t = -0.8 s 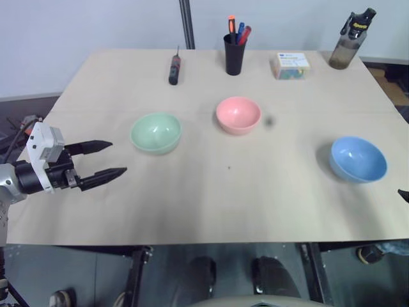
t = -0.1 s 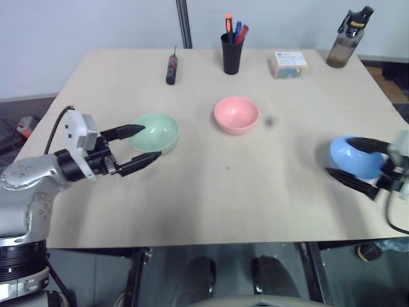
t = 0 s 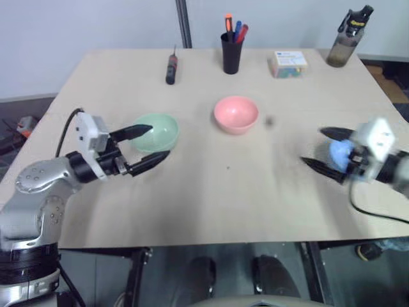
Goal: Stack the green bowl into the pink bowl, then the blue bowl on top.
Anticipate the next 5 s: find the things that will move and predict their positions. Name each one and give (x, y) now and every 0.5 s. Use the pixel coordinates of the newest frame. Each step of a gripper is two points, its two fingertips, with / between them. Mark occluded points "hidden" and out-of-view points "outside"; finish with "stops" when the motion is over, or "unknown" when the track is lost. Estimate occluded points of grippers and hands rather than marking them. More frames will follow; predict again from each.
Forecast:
pink bowl: (237, 115) (234, 113) (234, 119) (233, 134) (233, 141) (237, 142) (240, 142) (241, 142) (235, 142) (239, 143) (239, 143)
green bowl: (155, 133) (150, 133) (148, 133) (148, 133) (164, 128) (192, 118) (219, 109) (240, 136) (235, 138) (239, 139) (239, 139)
left gripper: (153, 127)/(171, 152) (144, 136)/(165, 161) (142, 138)/(163, 162) (140, 133)/(162, 158) (156, 131)/(174, 151) (186, 131)/(197, 144) (215, 131)/(219, 138) (233, 141)/(231, 151) (220, 106)/(223, 130) (178, 126)/(183, 155) (180, 127)/(183, 160)
right gripper: (320, 130)/(300, 158) (257, 125)/(250, 142) (232, 135)/(231, 143) (231, 147)/(232, 166) (246, 150)/(244, 178) (274, 150)/(263, 177) (302, 150)/(282, 177) (319, 152)/(293, 177) (359, 145)/(328, 164) (346, 152)/(328, 162) (341, 158)/(334, 161)

